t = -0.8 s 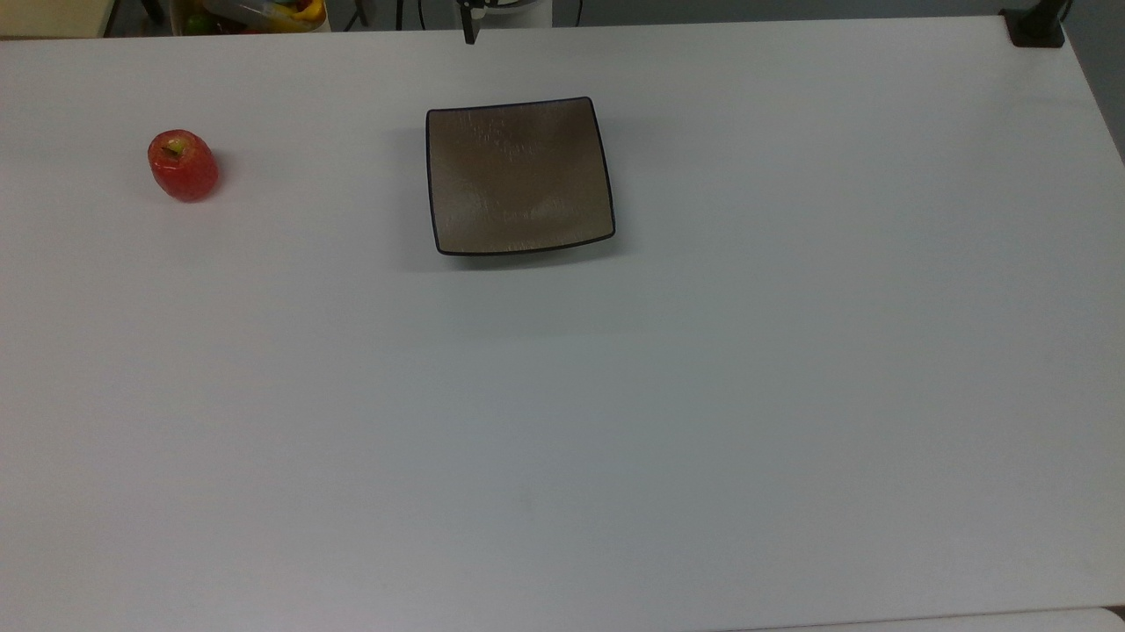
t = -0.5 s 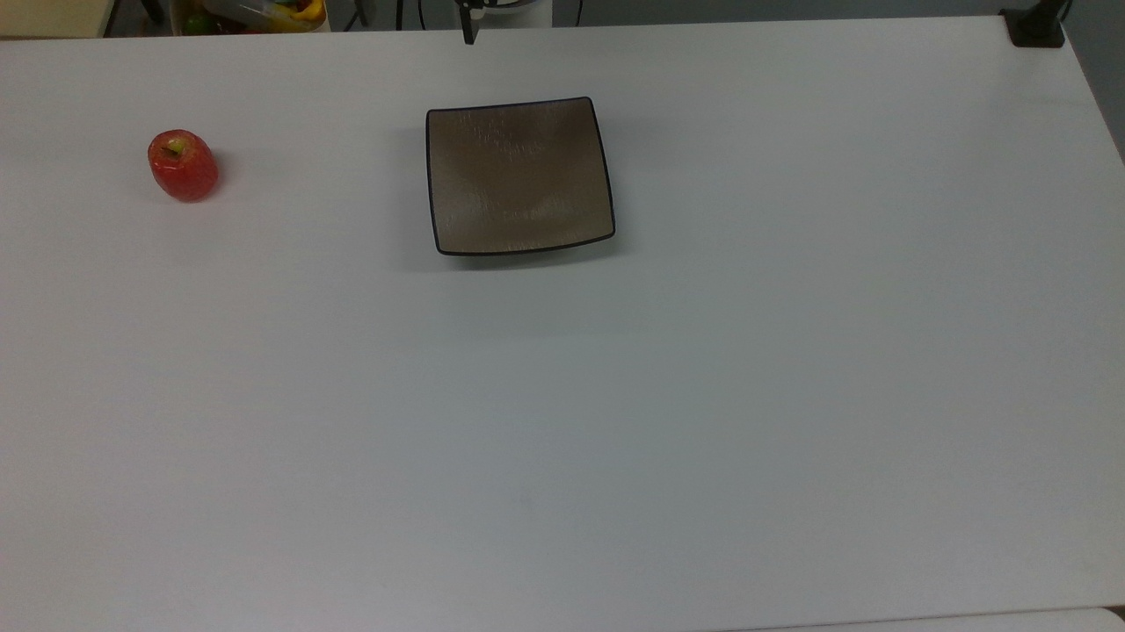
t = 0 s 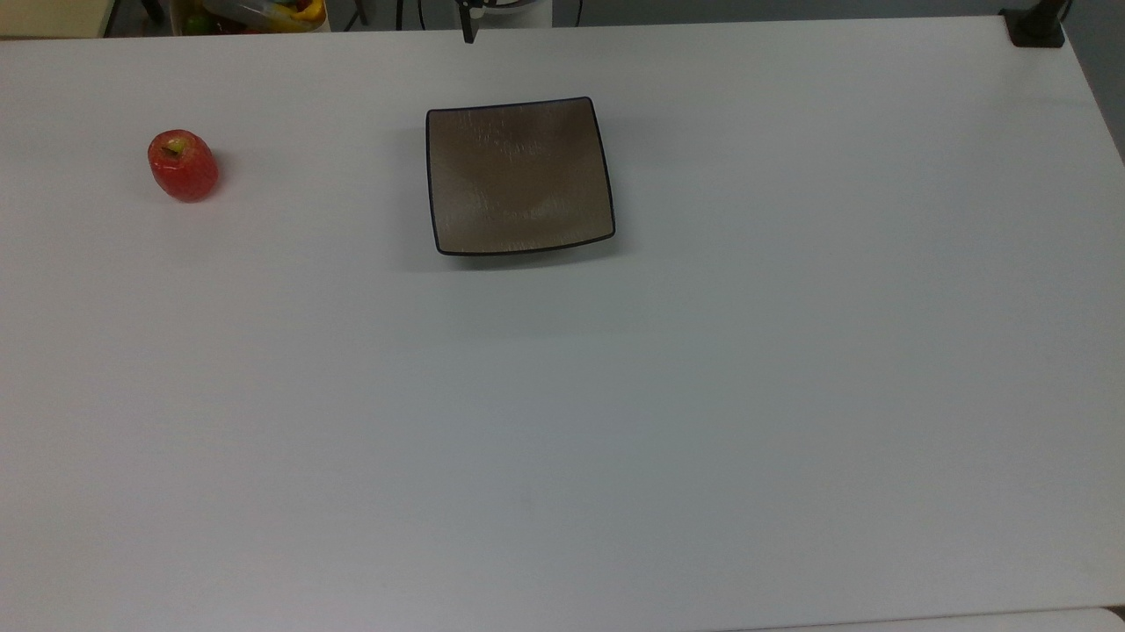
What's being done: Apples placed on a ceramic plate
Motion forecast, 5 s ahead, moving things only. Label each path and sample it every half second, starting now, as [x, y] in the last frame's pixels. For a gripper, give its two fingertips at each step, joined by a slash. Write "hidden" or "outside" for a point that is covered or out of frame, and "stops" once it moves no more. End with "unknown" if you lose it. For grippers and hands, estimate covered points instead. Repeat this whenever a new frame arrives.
red apple: [183, 165] [183, 165] [183, 165] [183, 165] [183, 165] [183, 166] [178, 168] [208, 167] [352, 158] [476, 155] [513, 163]
gripper: [375, 19]/[468, 34] [307, 34]/[394, 58] [159, 22]/[243, 44] [135, 96]/[215, 113] [134, 117]/[212, 134] [138, 139]/[213, 155] [151, 155]/[204, 166] [155, 152]/[212, 165] [321, 147]/[378, 159] [450, 139]/[505, 145] [492, 154]/[544, 156]

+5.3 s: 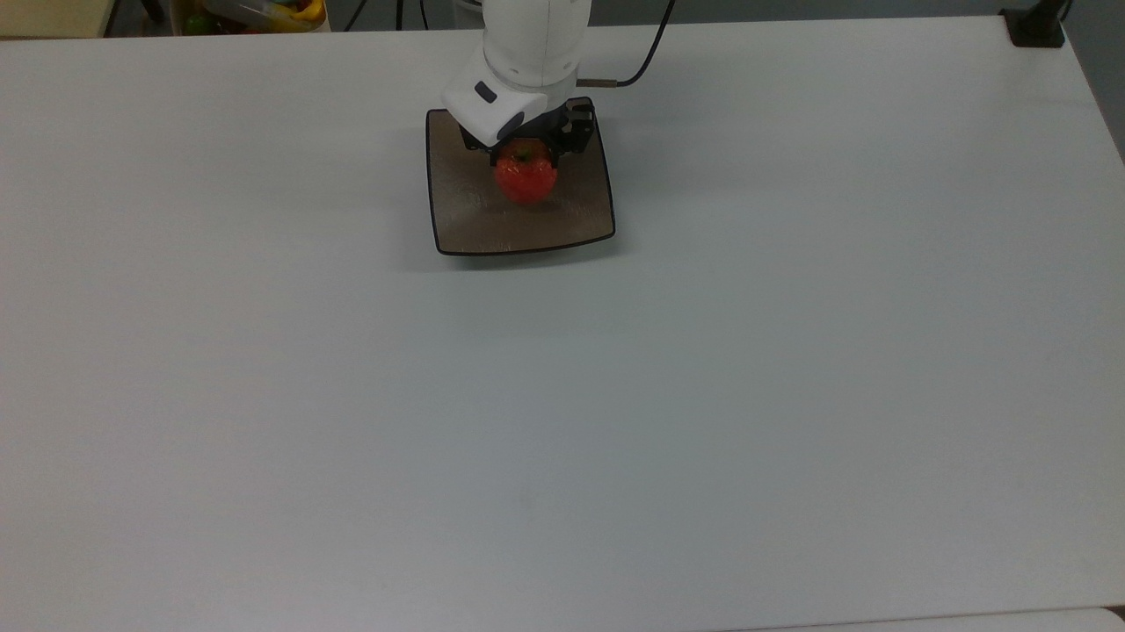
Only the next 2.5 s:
gripper: [495, 159]/[550, 161] [484, 155]/[559, 158] [464, 125]/[547, 132] [378, 75]/[467, 89] [397, 82]/[484, 91] [408, 87]/[496, 94]

